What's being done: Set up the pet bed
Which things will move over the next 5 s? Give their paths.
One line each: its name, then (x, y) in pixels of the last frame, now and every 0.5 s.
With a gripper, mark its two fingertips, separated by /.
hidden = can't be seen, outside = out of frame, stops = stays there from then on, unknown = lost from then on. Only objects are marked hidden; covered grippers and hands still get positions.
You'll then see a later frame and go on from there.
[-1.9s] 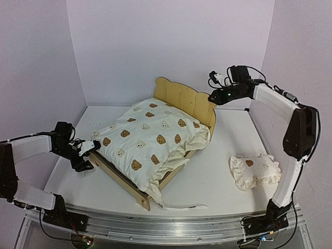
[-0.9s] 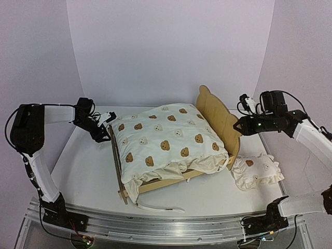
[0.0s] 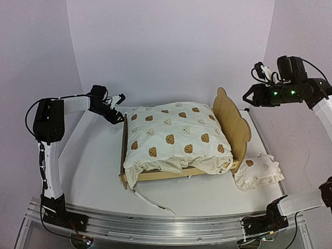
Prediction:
robot's left gripper: (116, 114)/(123, 120) (96, 107)/(107, 114) (98, 138)/(105, 147) (101, 143)/(106, 153) (110, 144)/(114, 156) (126, 147)/(129, 157) (130, 158)/(132, 162) (131, 146)/(131, 146) (130, 135)/(131, 135) (130, 127)/(130, 127) (129, 124)/(129, 124)
robot's right gripper: (243, 98)/(252, 98) (159, 141)/(166, 136) (131, 174)/(136, 170) (129, 170)/(131, 168) (133, 149)/(133, 149) (134, 136)/(134, 136) (135, 135)/(135, 135) (141, 141)/(146, 139) (140, 168)/(144, 164) (142, 164)/(146, 161) (161, 152)/(165, 148)

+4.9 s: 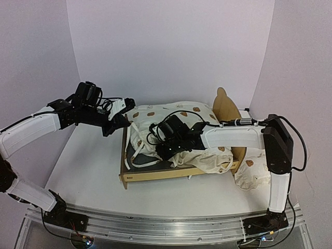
robot's left gripper: (129, 124)/(129, 124) (129, 123)/(129, 123) (131, 123)/(131, 123) (131, 124)/(131, 124) (130, 123)/(130, 123) (130, 124)/(130, 124) (130, 125)/(130, 125) (130, 126)/(130, 126) (130, 126)/(130, 126) (130, 127)/(130, 127) (131, 139)/(132, 139)
robot's right gripper: (159, 152)/(163, 149) (164, 160)/(167, 154) (143, 159)/(144, 154) (141, 167)/(141, 162) (144, 168)/(144, 163) (144, 167)/(144, 167) (139, 163)/(139, 163) (139, 161)/(139, 161) (144, 163)/(144, 163) (149, 172)/(151, 169) (152, 162)/(159, 155)

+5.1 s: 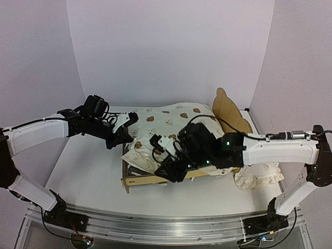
wooden pet bed frame: (185, 144) (185, 144) (184, 140) (182, 136) (182, 135) (182, 136) (183, 138) (184, 142) (184, 143) (185, 146) (186, 147)
large bear-print cushion with ties: (177, 139) (177, 139) (176, 135) (175, 132) (175, 130) (175, 131) (176, 133) (177, 136) (176, 138) (179, 141) (180, 144)
robot's left gripper: (132, 141)/(132, 141) (132, 140)/(132, 140) (133, 140)/(133, 140) (133, 133)/(134, 133) (133, 128)/(133, 128) (123, 168)/(123, 168) (132, 147)/(132, 147) (135, 135)/(135, 135) (138, 167)/(138, 167) (148, 161)/(148, 161) (145, 184)/(144, 188)
robot's right gripper: (156, 174)/(162, 166) (163, 196)/(169, 188) (157, 185)/(165, 176) (151, 175)/(155, 172) (159, 184)/(159, 184) (150, 189)/(150, 189) (147, 183)/(147, 183) (152, 181)/(152, 181) (155, 181)/(155, 181) (165, 185)/(165, 185) (168, 187)/(168, 187)

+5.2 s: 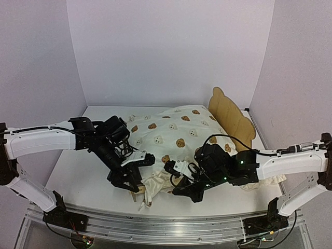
wooden pet bed frame: (186, 147) (186, 147) (191, 136) (184, 131) stops
large bear-print cushion with ties: (179, 144) (179, 144) (184, 134) (179, 129) stops
robot's left gripper: (140, 180)/(138, 191) (136, 177)/(133, 190) (144, 163)/(142, 173) (125, 145)/(124, 161) (127, 173)/(123, 189) (130, 179)/(130, 179) (130, 174)/(130, 174) (130, 175)/(130, 175) (127, 172)/(127, 172) (130, 171)/(130, 171) (134, 171)/(134, 171)
robot's right gripper: (174, 192)/(174, 192) (186, 214)/(186, 214) (178, 209)/(178, 209) (140, 201)/(140, 201) (130, 184)/(130, 184) (133, 175)/(133, 175) (138, 174)/(142, 171) (143, 168)/(146, 167) (140, 167)/(142, 166) (140, 166)/(140, 166) (139, 167)/(139, 167)

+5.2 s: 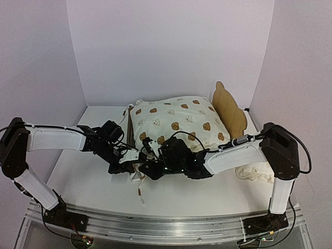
robot's left gripper: (133, 172)/(133, 172) (136, 170)/(135, 171) (139, 169)/(139, 169) (141, 170)/(141, 170) (138, 163)/(138, 163) (130, 165)/(130, 165) (133, 168)/(133, 168) (132, 169)/(132, 169) (133, 168)/(133, 168) (132, 169)/(132, 169) (135, 160)/(135, 160)
robot's right gripper: (140, 168)/(143, 167) (147, 165)/(151, 163) (145, 163)/(150, 162) (153, 164)/(157, 164) (155, 162)/(159, 162) (141, 160)/(145, 159) (134, 159)/(139, 157) (137, 158)/(139, 157) (139, 156)/(139, 156) (138, 159)/(138, 159) (142, 159)/(144, 158)

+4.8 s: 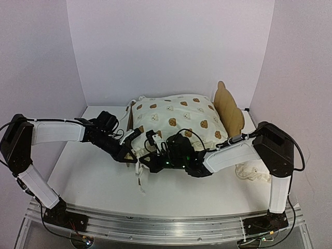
robot's left gripper: (136, 161)/(136, 161) (133, 161)/(133, 161) (130, 169)/(130, 170) (129, 170)/(130, 170) (130, 170)/(130, 170) (131, 172)/(131, 172) (128, 173)/(128, 173) (130, 169)/(130, 169) (132, 176)/(132, 176) (135, 168)/(135, 168) (139, 165)/(139, 166)
robot's right gripper: (141, 159)/(141, 159) (140, 162)/(145, 161) (136, 175)/(141, 173) (139, 167)/(143, 166) (137, 161)/(141, 160) (143, 168)/(143, 168) (137, 168)/(137, 168) (137, 168)/(137, 168) (138, 167)/(138, 167) (138, 172)/(141, 170) (145, 165)/(148, 164)

